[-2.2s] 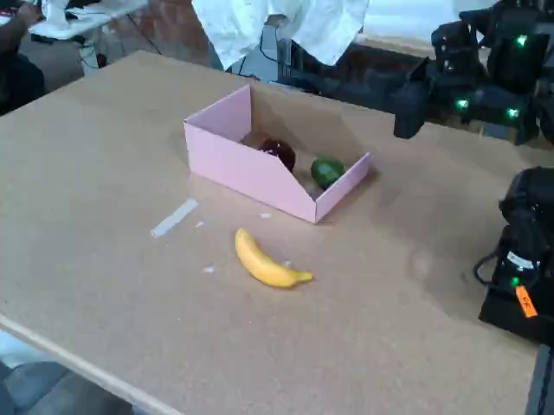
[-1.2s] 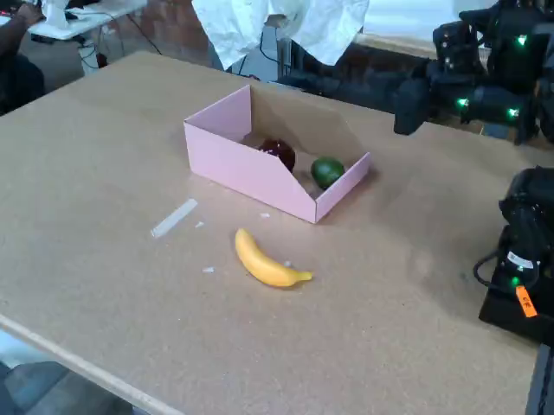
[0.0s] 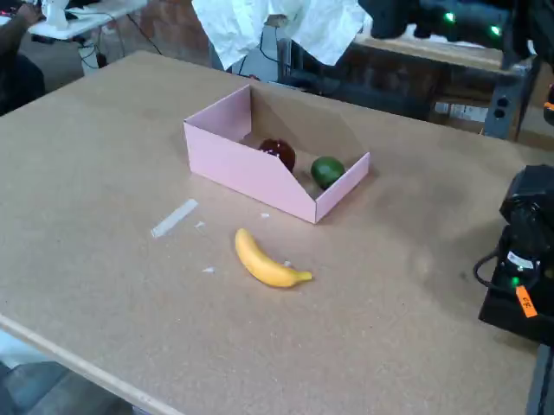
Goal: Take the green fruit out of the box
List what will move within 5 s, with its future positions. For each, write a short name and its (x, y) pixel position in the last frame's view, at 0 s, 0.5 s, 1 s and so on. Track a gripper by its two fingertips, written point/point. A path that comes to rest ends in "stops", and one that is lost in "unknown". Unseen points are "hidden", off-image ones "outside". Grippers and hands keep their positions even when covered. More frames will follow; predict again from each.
green fruit: (327, 172) (327, 172) (327, 172) (327, 172) (327, 172) (327, 172) (327, 172) (327, 172) (327, 172) (326, 166) (325, 159)
gripper: (355, 1)/outside (319, 19)/(363, 22) (331, 50)/(376, 56) (316, 84)/(359, 89) (312, 124)/(352, 125) (308, 143)/(346, 138) (316, 156)/(352, 147) (308, 163)/(343, 153) (311, 177)/(344, 166) stops

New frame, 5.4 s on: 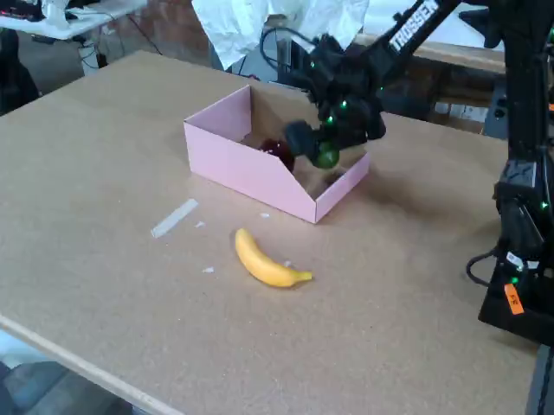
green fruit: (324, 153) (317, 92) (302, 39) (273, 38) (264, 114) (256, 189) (250, 256) (255, 290) (255, 301) hidden hidden
gripper: (308, 154)/(338, 147) (301, 94)/(333, 89) (285, 30)/(317, 26) (250, 33)/(277, 26) (238, 111)/(258, 94) (238, 208)/(255, 180) (241, 271)/(255, 242) (247, 303)/(259, 274) (247, 318)/(259, 288) (232, 303)/(247, 273) (222, 295)/(242, 266)

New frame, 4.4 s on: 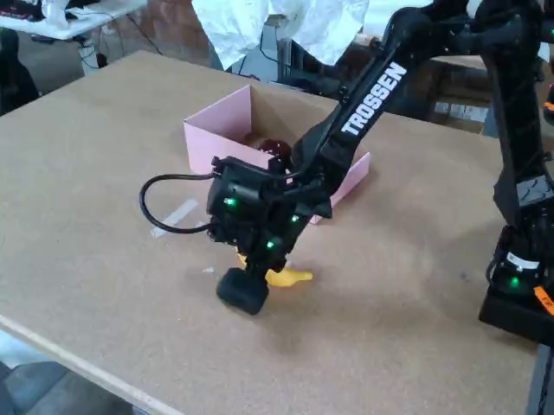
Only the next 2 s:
gripper: (232, 304)/(247, 274) (225, 298)/(244, 269) (217, 294)/(241, 261) (180, 255)/(205, 221) (171, 230)/(197, 195)

